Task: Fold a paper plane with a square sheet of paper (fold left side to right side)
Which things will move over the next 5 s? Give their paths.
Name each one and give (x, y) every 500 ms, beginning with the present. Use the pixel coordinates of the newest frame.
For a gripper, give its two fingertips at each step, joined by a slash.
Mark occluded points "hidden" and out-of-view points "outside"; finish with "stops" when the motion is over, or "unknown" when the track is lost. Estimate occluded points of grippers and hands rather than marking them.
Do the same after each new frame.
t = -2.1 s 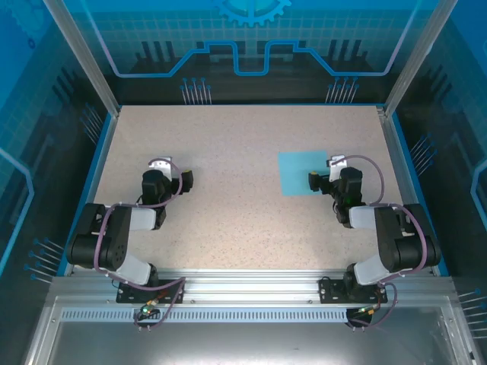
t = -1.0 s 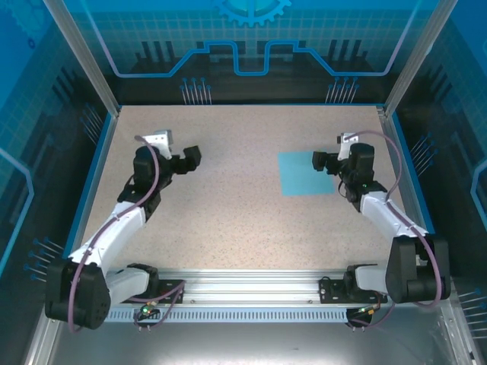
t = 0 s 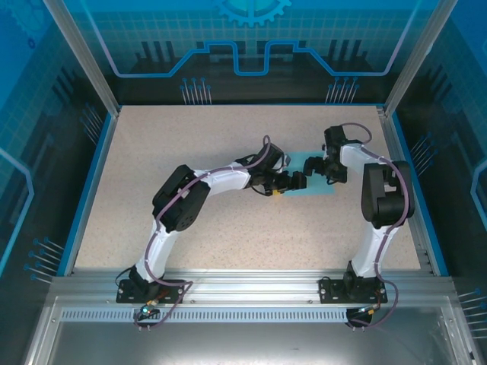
light blue square paper: (305, 173) (304, 172) (299, 171) (292, 165) (288, 141) (275, 150) (266, 175) (259, 200) (258, 204) (262, 203) (267, 202)
robot's left gripper: (284, 192)/(304, 187) (286, 191)/(307, 186) (286, 191)/(307, 186) (251, 179)/(270, 172) (241, 153)/(253, 151) (255, 151)/(259, 153) (253, 173)/(253, 173) (241, 204)/(242, 204) (240, 202)/(248, 200) (259, 195)/(270, 191) (263, 199)/(273, 195)
robot's right gripper: (308, 174)/(332, 179) (307, 176)/(327, 181) (307, 180)/(317, 182) (300, 175)/(303, 177) (297, 157)/(299, 157) (285, 164)/(285, 163) (290, 173)/(301, 175) (285, 201)/(291, 203) (276, 208)/(280, 209) (275, 207)/(279, 209) (284, 195)/(290, 198)

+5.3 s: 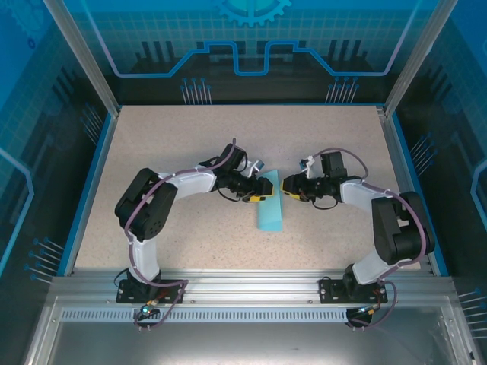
robot's left gripper: (264, 199)/(274, 195) (262, 200)/(272, 196) (253, 201)/(266, 197) (253, 205)/(264, 203) stops
robot's right gripper: (280, 188)/(285, 192) (278, 197)/(278, 197) (279, 204)/(280, 204) (279, 203)/(285, 206) (286, 201)/(293, 205) (286, 202)/(293, 205) (281, 205)/(285, 206) (277, 209)/(280, 211) stops

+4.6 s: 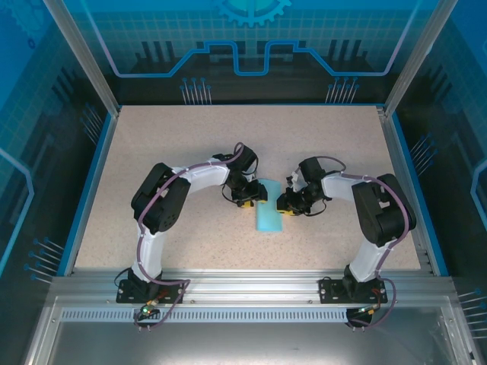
robot's left gripper: (252, 206)/(264, 203) (252, 206)/(264, 203) (252, 206)/(264, 203) (252, 206)/(264, 203) (250, 200)/(263, 197) (267, 202)/(275, 200) (259, 206)/(267, 204) (254, 206)/(262, 204) (259, 203)/(265, 201) (263, 201)/(269, 199) (255, 195)/(261, 192)

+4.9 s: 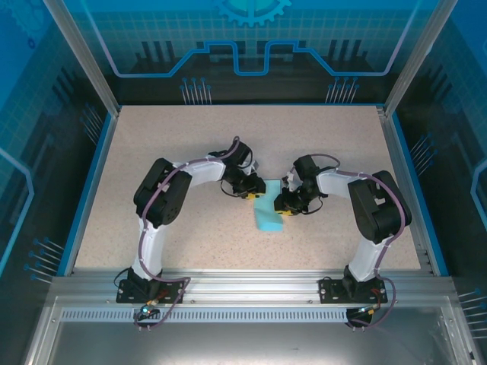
robot's left gripper: (257, 196)/(263, 194) (248, 189)/(254, 187) (262, 191)/(268, 189) (258, 191)/(264, 189) (245, 181)/(251, 179) (263, 200)/(270, 198) (262, 205)/(268, 203) (262, 205)/(268, 203) (261, 204)/(269, 202) (262, 207)/(269, 206) (262, 213)/(269, 213)
robot's right gripper: (275, 211)/(279, 213) (275, 211)/(279, 213) (275, 212)/(279, 213) (275, 211)/(279, 213) (275, 211)/(279, 213) (275, 211)/(279, 213) (278, 204)/(281, 205) (271, 192)/(274, 193) stops

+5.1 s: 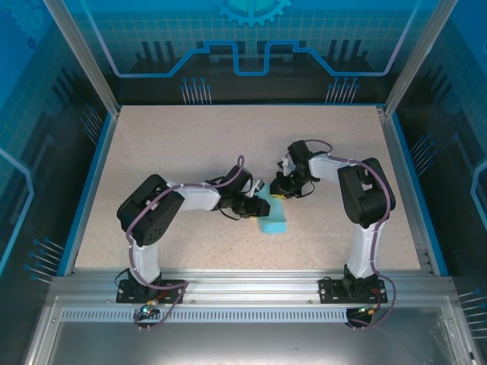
light blue square paper: (270, 208) (271, 208) (272, 208) (272, 208) (272, 208) (272, 208) (271, 208) (271, 206) (270, 205) (270, 203) (271, 197)
robot's left gripper: (262, 215)/(269, 215) (264, 223)/(271, 224) (267, 231)/(274, 233) (265, 241)/(272, 244) (252, 208)/(262, 207) (257, 203)/(266, 201) (254, 200)/(265, 199) (247, 195)/(258, 196) (245, 197)/(256, 199) (245, 195)/(258, 199) (242, 193)/(256, 199)
robot's right gripper: (271, 196)/(273, 196) (271, 196)/(273, 197) (271, 196)/(273, 197) (271, 196)/(273, 197) (278, 185)/(285, 186) (282, 205)/(289, 207) (277, 207)/(283, 209) (273, 201)/(278, 203) (272, 197)/(276, 199) (271, 189)/(271, 189) (268, 182)/(268, 182)

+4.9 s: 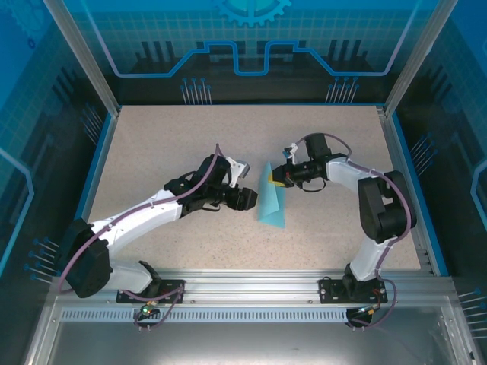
light blue square paper: (272, 196) (270, 198) (266, 193) (259, 190) (270, 182) (267, 193) stops
robot's left gripper: (242, 193)/(256, 198) (246, 200)/(260, 206) (245, 194)/(259, 201) (241, 192)/(256, 199) (237, 189)/(253, 196) (236, 191)/(252, 199) (241, 197)/(256, 206) (259, 207)/(276, 221) (267, 204)/(284, 220) (269, 207)/(279, 218) (273, 211)/(276, 215)
robot's right gripper: (269, 181)/(269, 181) (263, 186)/(264, 186) (260, 177)/(260, 178) (261, 179)/(261, 179) (275, 170)/(275, 170) (264, 183)/(265, 184) (268, 181)/(269, 181) (273, 185)/(278, 188) stops

